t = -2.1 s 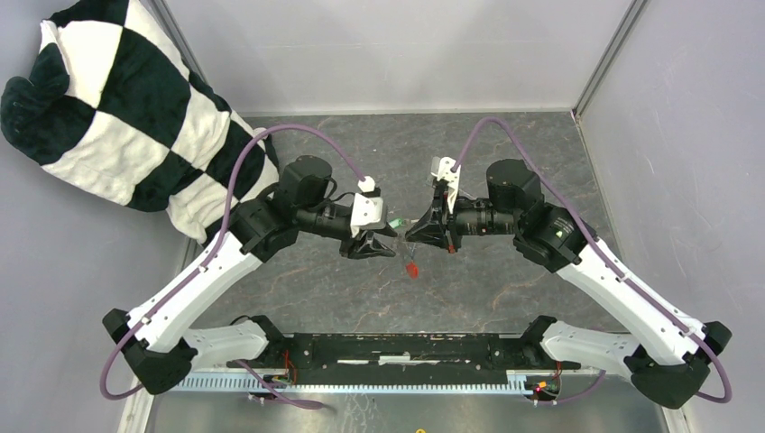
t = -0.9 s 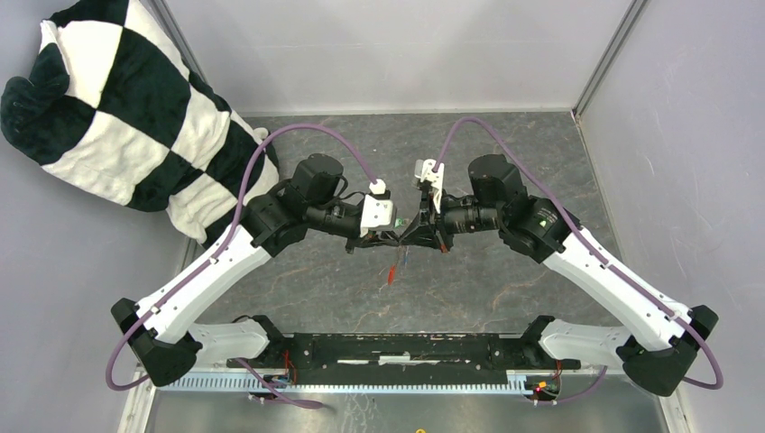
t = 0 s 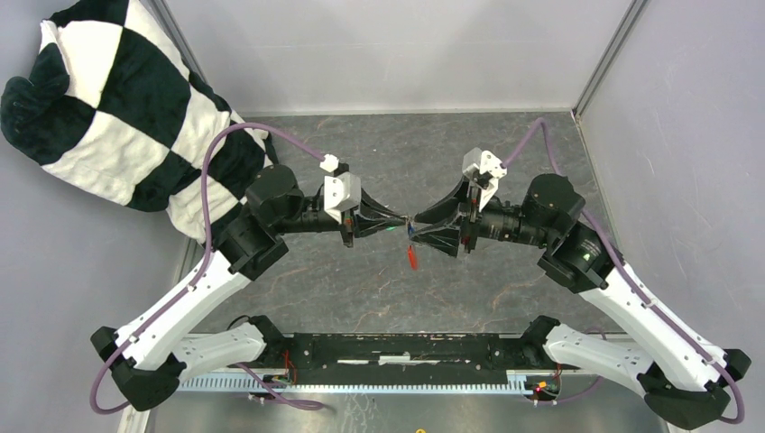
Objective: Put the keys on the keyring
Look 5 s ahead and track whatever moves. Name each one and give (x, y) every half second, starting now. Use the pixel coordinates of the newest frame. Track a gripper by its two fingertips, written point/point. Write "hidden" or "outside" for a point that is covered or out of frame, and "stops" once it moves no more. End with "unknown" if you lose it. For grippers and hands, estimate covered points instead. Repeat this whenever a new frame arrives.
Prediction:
metal keyring holder with red handle: (410, 245) (403, 250) (402, 257) (403, 256) (402, 259) (399, 265) (401, 271) stops
key with blue tag: (410, 231) (410, 236) (408, 243) (408, 246) (407, 247) (404, 253) (407, 258) (408, 255) (407, 258) stops
robot's left gripper: (406, 220)/(406, 220) (406, 224)/(406, 224) (405, 231)/(405, 231) (405, 233)/(405, 233) (404, 234)/(404, 234) (401, 240)/(400, 250) (400, 246)/(400, 246) (402, 247)/(402, 247) (404, 241)/(404, 241) (402, 250)/(402, 250) (402, 251)/(402, 251)
robot's right gripper: (412, 233)/(416, 217) (414, 236)/(415, 221) (408, 235)/(407, 224) (408, 234)/(409, 218) (405, 229)/(405, 229) (403, 233)/(403, 233) (403, 241)/(403, 241) (406, 239)/(407, 229) (422, 259)/(425, 239) (414, 253)/(416, 237) (408, 257)/(408, 254)

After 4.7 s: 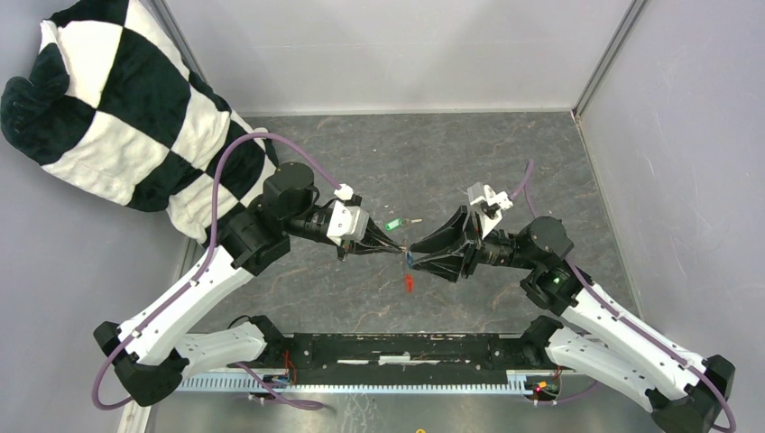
metal keyring holder with red handle: (406, 272) (393, 274) (392, 274) (393, 273) (399, 244) (405, 226) (407, 216) (398, 219) (395, 234) (391, 248) (393, 255)
key with blue tag: (409, 260) (404, 266) (406, 263) (408, 257) (407, 234) (407, 219) (408, 210) hidden hidden hidden hidden
robot's left gripper: (402, 250)/(402, 250) (402, 251)/(402, 251) (402, 251)/(402, 251) (402, 250)/(402, 250) (403, 223)/(403, 223) (401, 206)/(401, 206) (401, 199)/(401, 199) (393, 182)/(404, 213) (375, 197)/(380, 243) (381, 266)/(365, 295) (386, 272)/(374, 283)
robot's right gripper: (411, 261)/(411, 247) (410, 257)/(410, 257) (411, 255)/(411, 255) (410, 255)/(410, 252) (420, 256)/(432, 219) (404, 257)/(417, 221) (392, 236)/(407, 217) (410, 217)/(410, 217) (403, 246)/(403, 246) (389, 261)/(389, 261) (391, 271)/(391, 271)

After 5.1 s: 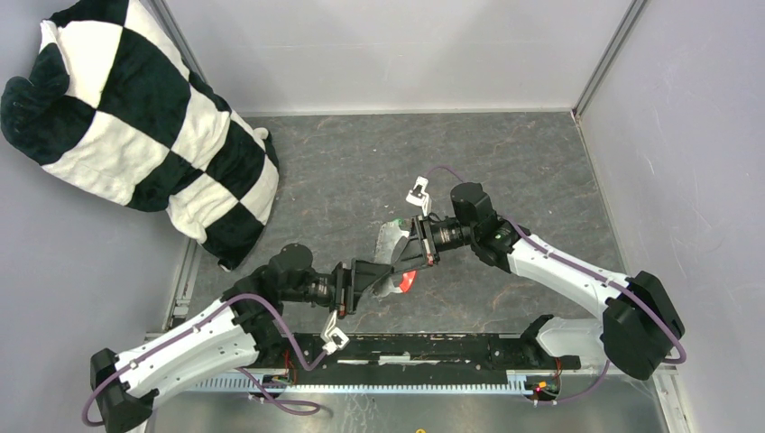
metal keyring holder with red handle: (393, 257) (393, 258) (392, 251) (390, 243) (394, 252) (401, 244) (402, 237) (403, 233) (405, 232) stops
key with blue tag: hidden hidden hidden hidden (385, 268) (395, 262) (403, 268) (407, 259) (410, 257) (411, 267) (409, 266)
robot's left gripper: (390, 269)/(381, 276) (390, 270)/(390, 270) (384, 265)/(384, 265) (383, 235)/(383, 235) (392, 258)/(392, 258) (397, 249)/(397, 249) (387, 213)/(391, 256) (385, 205)/(386, 243) (400, 207)/(399, 245) (397, 215)/(399, 229) (398, 223)/(399, 232)
robot's right gripper: (391, 271)/(391, 271) (393, 271)/(394, 272) (403, 277)/(411, 268) (431, 243)/(447, 207) (421, 239)/(422, 190) (415, 249)/(410, 218) (412, 228)/(412, 228) (410, 220)/(410, 220) (413, 221)/(413, 221) (415, 226)/(415, 226) (415, 227)/(415, 227)

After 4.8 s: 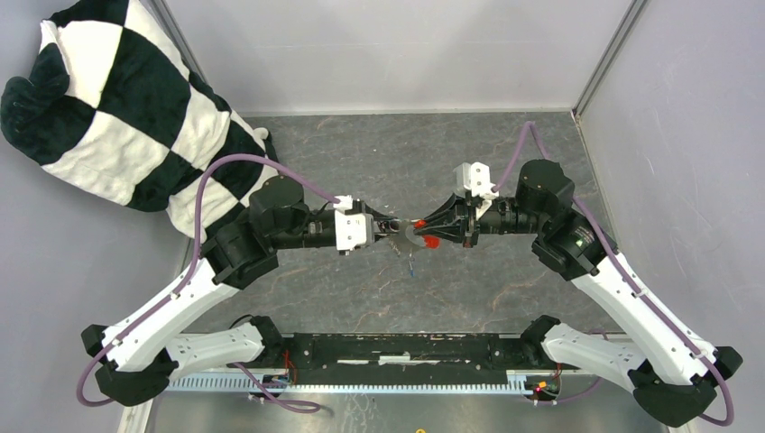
metal keyring holder with red handle: (409, 236) (408, 237) (407, 237) (373, 287) (367, 313) (367, 313) (367, 313) (365, 312) (362, 310) (380, 299) (377, 291)
key with blue tag: (410, 267) (406, 264) (396, 258) (335, 303) (326, 316) (326, 316) (325, 317) (325, 318) (324, 318) (385, 324) (371, 310)
robot's left gripper: (399, 222)/(399, 232) (398, 223)/(399, 232) (401, 224)/(402, 233) (393, 237)/(393, 237) (383, 268)/(382, 277) (362, 295)/(357, 306) (358, 279)/(354, 299) (355, 276)/(352, 297) (354, 275)/(352, 297) (371, 257)/(372, 282) (378, 269)/(376, 283)
robot's right gripper: (415, 227)/(415, 227) (415, 230)/(415, 230) (415, 232)/(415, 230) (414, 244)/(412, 224) (416, 269)/(421, 249) (419, 338)/(421, 318) (403, 341)/(402, 325) (397, 338)/(396, 331) (391, 330)/(391, 330) (373, 291)/(373, 291) (383, 283)/(383, 283)

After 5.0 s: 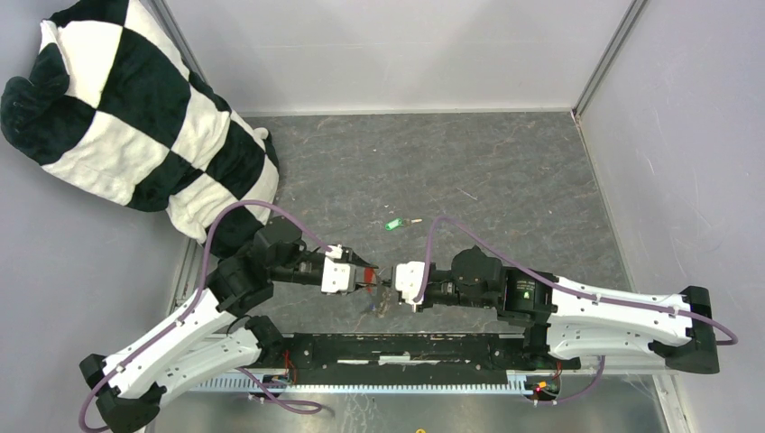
metal keyring holder with red handle: (377, 291) (378, 285) (378, 293) (384, 282) (381, 279) (384, 267) (398, 253) (397, 260) (391, 275) (390, 279) (395, 270)
key with blue tag: (369, 309) (364, 304) (368, 313) (379, 300) (384, 306) (391, 285) (395, 271) (394, 289) (391, 318) (397, 324) (394, 296)
robot's left gripper: (378, 270)/(377, 283) (379, 275)/(378, 284) (382, 270)/(381, 276) (380, 276)/(380, 276) (380, 265)/(380, 265) (383, 257)/(383, 257) (393, 251)/(393, 251) (395, 256)/(395, 256) stops
robot's right gripper: (382, 283)/(382, 283) (381, 274)/(381, 274) (379, 276)/(379, 276) (379, 278)/(380, 272) (398, 277)/(405, 248) (391, 277)/(394, 258) (404, 265)/(409, 246) (397, 263)/(401, 248) (394, 260)/(395, 254) stops

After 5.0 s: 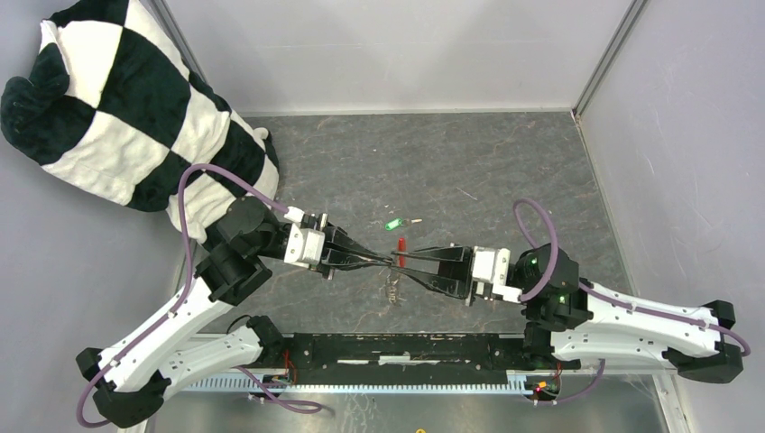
metal keyring holder with red handle: (396, 269) (390, 277) (392, 270) (391, 274) (388, 280) stops
key with blue tag: (393, 293) (386, 301) (387, 305) (387, 299) (383, 307) (379, 315) (384, 310) stops
robot's left gripper: (392, 261)/(392, 261) (393, 258)/(392, 262) (390, 259)/(389, 263) (388, 263)/(388, 263) (385, 267)/(385, 267) (379, 271)/(379, 271) (387, 266)/(387, 266) stops
robot's right gripper: (389, 264)/(391, 254) (385, 256)/(385, 256) (379, 257)/(379, 257) (376, 260)/(376, 258) (418, 275)/(424, 242) (398, 280)/(401, 253) (393, 283)/(394, 263) (393, 276)/(395, 258) (382, 280)/(383, 262) (383, 277)/(384, 266) (384, 266)/(384, 266)

